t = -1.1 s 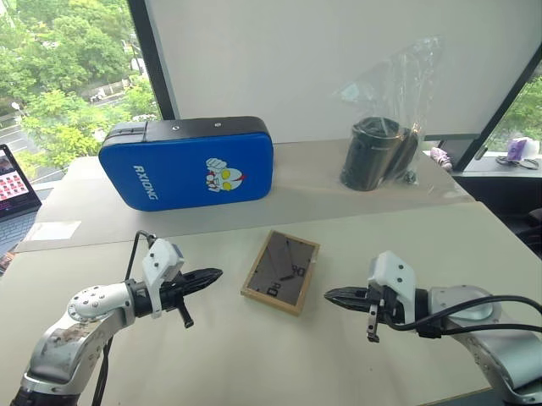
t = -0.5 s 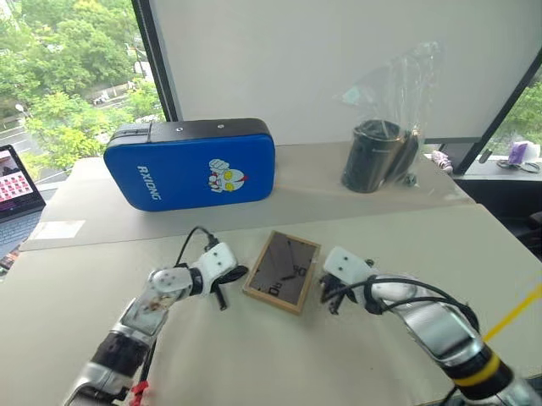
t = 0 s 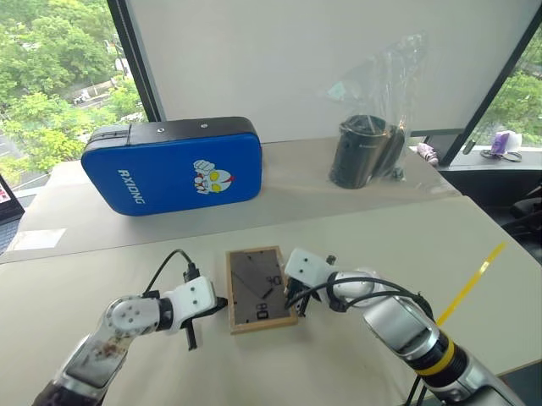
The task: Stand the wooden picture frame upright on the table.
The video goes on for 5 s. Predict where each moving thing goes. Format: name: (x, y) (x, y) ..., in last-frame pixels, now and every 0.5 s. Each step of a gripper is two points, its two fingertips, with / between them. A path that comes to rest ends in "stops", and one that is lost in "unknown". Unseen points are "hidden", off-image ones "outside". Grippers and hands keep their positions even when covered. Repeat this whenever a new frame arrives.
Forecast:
wooden picture frame: (260, 289) (259, 297) (258, 299) (258, 298) (257, 297) (257, 299) (256, 295) (258, 296) (258, 295) (258, 293) (264, 279)
left gripper: (227, 300)/(227, 304) (206, 305)/(208, 314) (219, 291)/(217, 315) (238, 297)/(235, 314) (239, 299)/(236, 312) (239, 301)/(235, 313) (237, 299)/(235, 312) (240, 299)/(237, 312) (239, 297)/(237, 311) (239, 295)/(236, 311) (230, 288)/(230, 309)
right gripper: (285, 304)/(287, 306) (297, 292)/(299, 295) (292, 295)/(293, 298) (291, 292)/(293, 294) (283, 287)/(288, 283) (248, 282)/(263, 262) (235, 293)/(248, 271) (265, 278)/(277, 257) (280, 270)/(293, 272) (272, 269)/(286, 296) (279, 274)/(288, 281)

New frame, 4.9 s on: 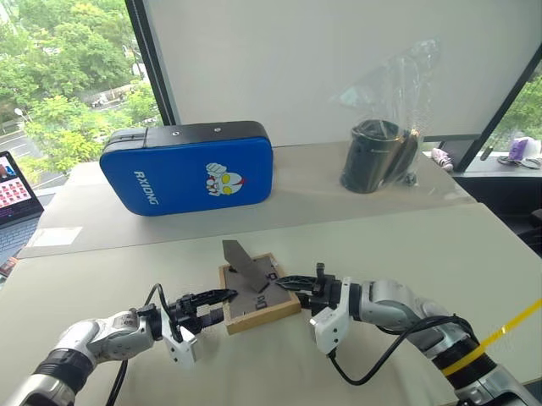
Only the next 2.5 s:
wooden picture frame: (258, 293) (285, 224) (295, 249) stops
left gripper: (238, 293)/(234, 311) (196, 270)/(215, 300) (204, 271)/(224, 301) (191, 272)/(217, 292) (174, 273)/(205, 281) (165, 272)/(200, 273)
right gripper: (275, 282)/(285, 295) (294, 242)/(302, 225) (312, 253)/(316, 244) (326, 262)/(344, 253) (346, 262)/(376, 259) (357, 263)/(394, 265)

